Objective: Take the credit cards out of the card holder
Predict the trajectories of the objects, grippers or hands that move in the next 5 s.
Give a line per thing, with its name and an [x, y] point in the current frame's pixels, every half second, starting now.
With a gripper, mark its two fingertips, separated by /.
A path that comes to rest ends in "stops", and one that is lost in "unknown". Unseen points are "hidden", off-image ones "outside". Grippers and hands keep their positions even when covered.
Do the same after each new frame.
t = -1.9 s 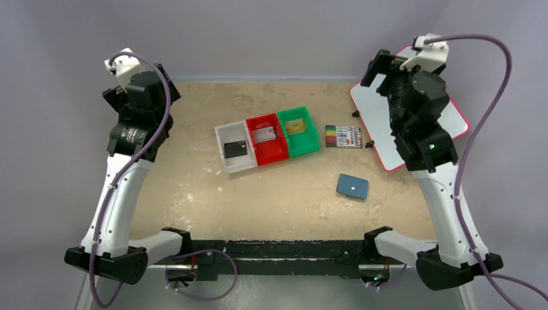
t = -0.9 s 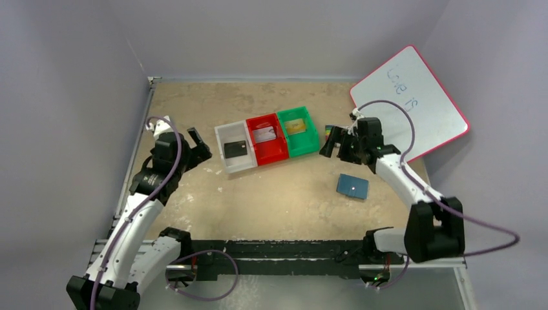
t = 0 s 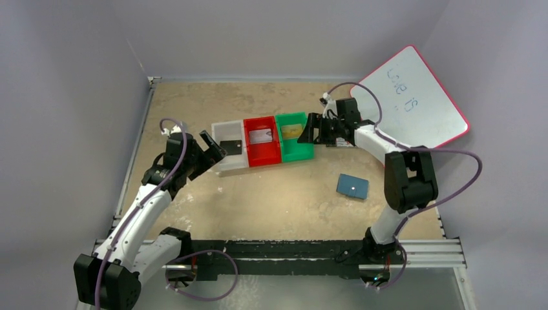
blue card holder: [353, 187] [353, 187] [353, 187] [330, 195] [325, 197] [316, 198] [301, 200] [301, 200] [297, 202] [280, 208] [279, 208]
robot's left gripper: [207, 166]/[225, 152] [206, 167]/[225, 153] [199, 169]/[218, 155] [197, 170]/[217, 156] [197, 167]/[217, 154] [198, 167]/[218, 153] [197, 167]/[217, 153] [217, 167]/[235, 156] [233, 172]/[249, 165] [237, 187]/[252, 181] [244, 198]/[258, 193]
robot's right gripper: [299, 139]/[313, 140] [333, 143]/[355, 153] [342, 166]/[363, 178] [317, 174]/[339, 183] [326, 169]/[348, 181] [308, 181]/[329, 190] [272, 179]/[294, 178] [296, 186]/[317, 189] [294, 196]/[307, 197] [276, 203]/[294, 202] [276, 209]/[290, 208]

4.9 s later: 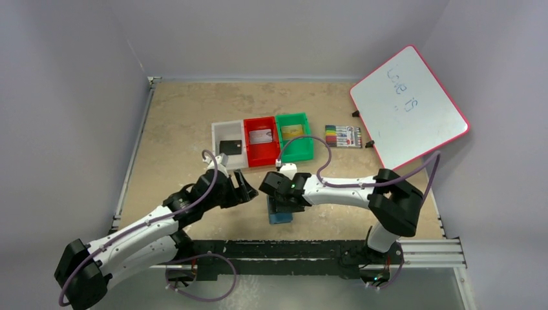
blue card holder: [279, 209] [278, 207] [279, 207] [281, 209] [282, 213] [282, 213] [274, 215] [266, 217] [264, 218] [267, 218] [269, 218]
robot's left gripper: [242, 197]/[256, 192] [246, 203]/[259, 199] [253, 201]/[265, 197] [256, 204]/[268, 200] [263, 206]/[275, 202] [262, 205]/[273, 202] [257, 205]/[269, 201] [254, 209]/[266, 204] [245, 213]/[258, 208] [255, 214]/[261, 212] [256, 213]/[261, 211]
robot's right gripper: [275, 210]/[292, 208] [276, 204]/[291, 203] [279, 200]/[290, 198] [279, 202]/[290, 200] [284, 201]/[285, 201] [282, 199]/[293, 198] [280, 215]/[295, 213] [269, 220]/[281, 216] [265, 208]/[279, 205] [263, 211]/[273, 207] [264, 215]/[273, 211]

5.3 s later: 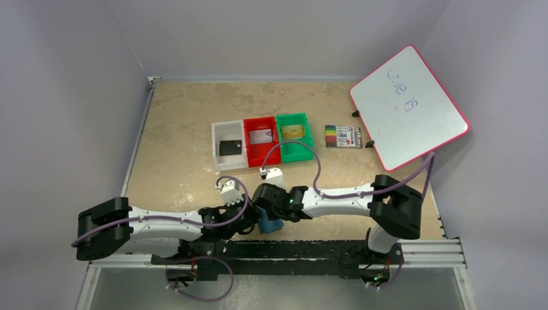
blue card holder: [269, 218] [272, 218] [278, 217] [281, 216] [279, 216] [278, 216] [278, 216] [277, 216] [276, 216] [276, 206] [269, 202]
robot's left gripper: [256, 213]/[261, 211] [257, 212]/[264, 209] [267, 208]/[271, 207] [268, 208]/[272, 206] [266, 208]/[270, 207] [265, 208]/[269, 207] [264, 207]/[268, 206] [262, 207]/[266, 206] [262, 207]/[266, 206] [248, 207]/[260, 204] [233, 200]/[246, 195]
robot's right gripper: [268, 213]/[273, 212] [271, 214]/[274, 213] [283, 209]/[283, 209] [279, 209]/[290, 208] [281, 210]/[285, 209] [287, 206]/[294, 206] [290, 201]/[292, 201] [289, 202]/[290, 202] [288, 208]/[289, 208] [284, 198]/[284, 198] [275, 195]/[275, 195]

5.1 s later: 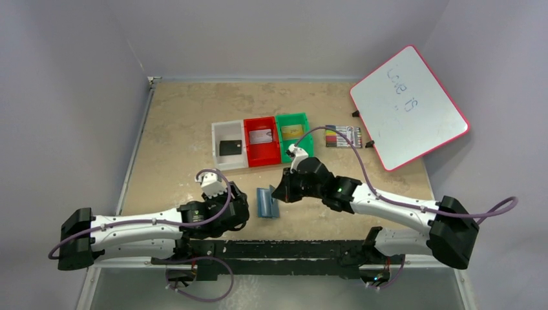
blue card holder: [268, 202] [262, 206] [268, 203] [274, 199] [278, 197] [278, 196] [278, 196] [273, 196] [271, 198] [276, 199] [285, 200]
robot's left gripper: [232, 200]/[244, 195] [229, 200]/[242, 195] [234, 200]/[246, 196] [244, 200]/[259, 196] [249, 192]/[265, 187] [250, 194]/[266, 189] [258, 193]/[263, 191] [254, 194]/[258, 193] [255, 194]/[260, 193] [256, 193]/[260, 192] [258, 192]/[264, 191]
robot's right gripper: [273, 195]/[273, 195] [273, 190]/[273, 190] [304, 202]/[304, 202] [304, 201]/[304, 201] [302, 199]/[302, 199] [301, 196]/[301, 196] [302, 195]/[305, 196] [298, 176]/[303, 177] [272, 178]/[277, 177] [273, 185]/[279, 184] [282, 181]/[295, 180]

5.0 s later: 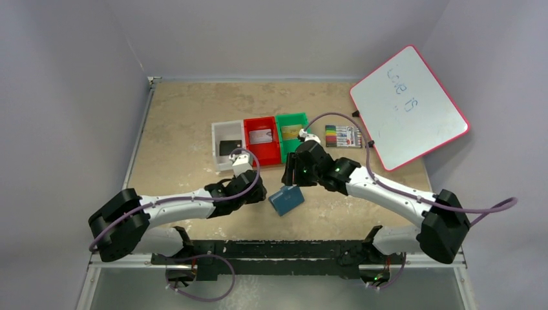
blue card holder: [286, 200] [287, 200] [289, 201] [286, 201] [281, 201] [275, 200] [277, 200] [276, 197] [274, 196] [274, 198] [274, 201]
robot's left gripper: [259, 192]/[265, 190] [273, 190]/[282, 189] [287, 197]/[293, 197] [292, 203]/[296, 203] [251, 180]/[262, 177] [236, 193]/[249, 190] [245, 195]/[259, 191] [253, 188]/[268, 185] [258, 192]/[264, 191] [255, 197]/[255, 197] [255, 196]/[255, 196]
robot's right gripper: [283, 179]/[297, 179] [295, 190]/[310, 196] [294, 189]/[306, 198] [299, 197]/[301, 199] [282, 194]/[282, 194] [281, 192]/[281, 192] [281, 193]/[281, 193] [281, 186]/[281, 186] [282, 186]/[282, 186] [281, 184]/[281, 184] [286, 195]/[287, 195]

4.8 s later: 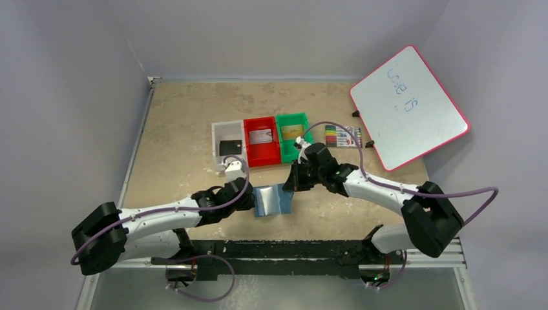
robot's right gripper: [283, 188]/[283, 188] [288, 190]/[295, 189] [282, 176]/[292, 174] [263, 203]/[275, 198] [269, 208]/[275, 206] [280, 206]/[285, 205] [286, 204]/[292, 204] [274, 193]/[281, 193] [275, 197]/[277, 197] stops

